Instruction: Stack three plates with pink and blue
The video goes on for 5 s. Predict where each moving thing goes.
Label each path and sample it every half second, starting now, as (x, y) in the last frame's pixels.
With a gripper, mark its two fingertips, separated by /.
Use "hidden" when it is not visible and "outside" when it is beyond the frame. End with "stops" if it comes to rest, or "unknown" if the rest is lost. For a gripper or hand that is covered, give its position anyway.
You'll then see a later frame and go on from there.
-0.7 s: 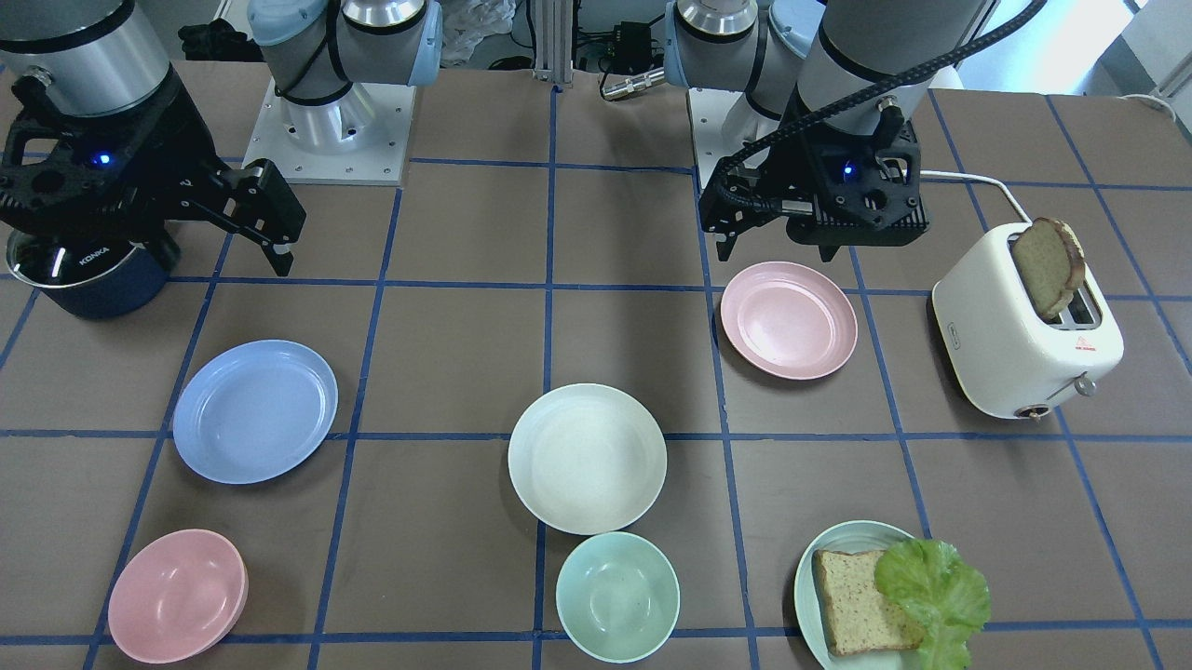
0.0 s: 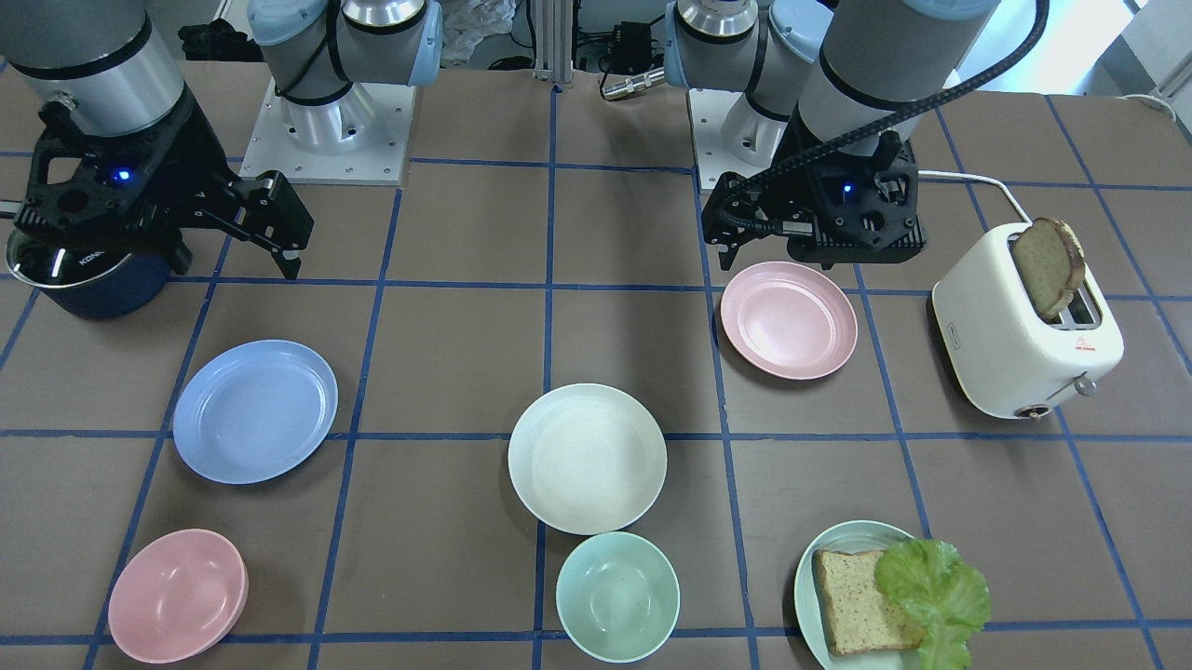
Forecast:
pink plate: (788, 320) (788, 320) (788, 320) (788, 321) (783, 339) (778, 357) (768, 376) (681, 418) (606, 452) stops
blue plate: (255, 411) (255, 411) (255, 411) (255, 411) (252, 411) (249, 411) (245, 412) (230, 423) (218, 432) (223, 431) (246, 428)
robot's left gripper: (819, 263)/(728, 264) (808, 296)/(725, 299) (770, 310)/(702, 313) (752, 322)/(695, 325) (735, 334)/(710, 336) (727, 346)/(723, 346) (700, 366)/(697, 366) (598, 417)/(594, 417) (526, 451)/(523, 451) (525, 449)/(521, 450) (546, 442)/(499, 446)
robot's right gripper: (291, 273)/(193, 268) (214, 292)/(128, 279) (157, 335)/(82, 330) (180, 385)/(112, 391) (197, 419)/(134, 425) (197, 424)/(153, 429) (186, 432)/(172, 434) (165, 433)/(162, 433) (143, 433)/(139, 433) stops

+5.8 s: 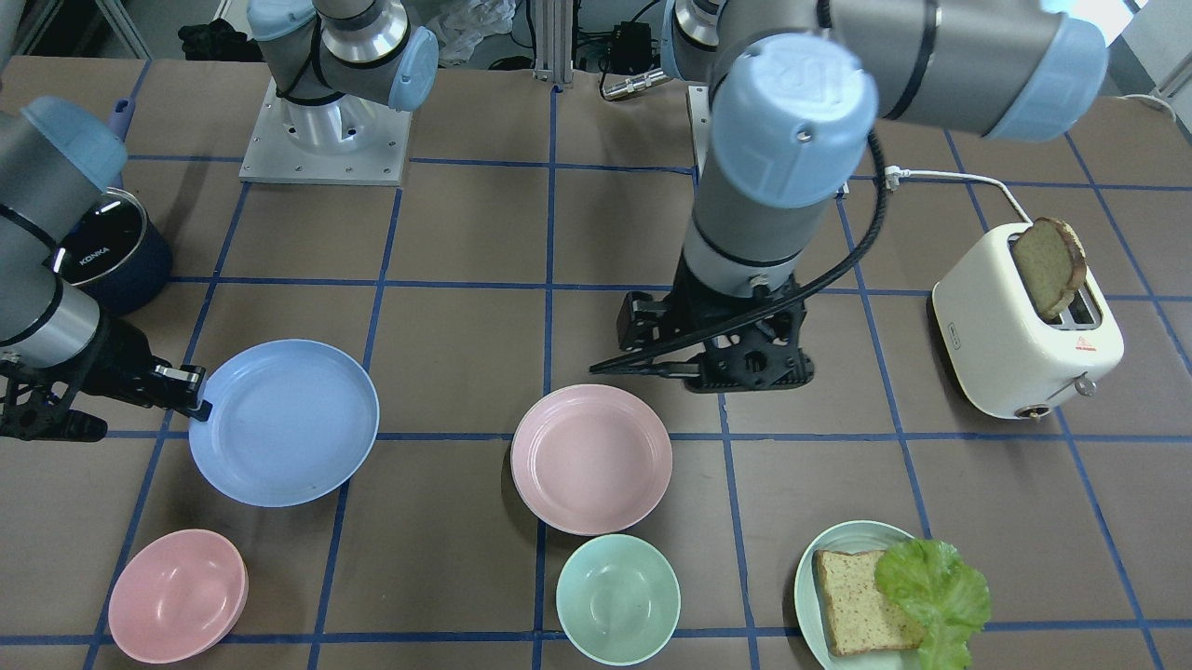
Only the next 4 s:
blue plate: (283, 423) (403, 431) (522, 440) (566, 448) (584, 454) stops
robot's left gripper: (737, 355)/(648, 361) (812, 277)/(726, 287) stops
robot's right gripper: (210, 414)/(207, 414) (323, 413)/(319, 412) (448, 412)/(444, 412) (505, 416)/(502, 415) (514, 421)/(509, 419) (517, 437)/(472, 420) (408, 426)/(327, 414) (303, 323)/(205, 322) (277, 255)/(176, 258)

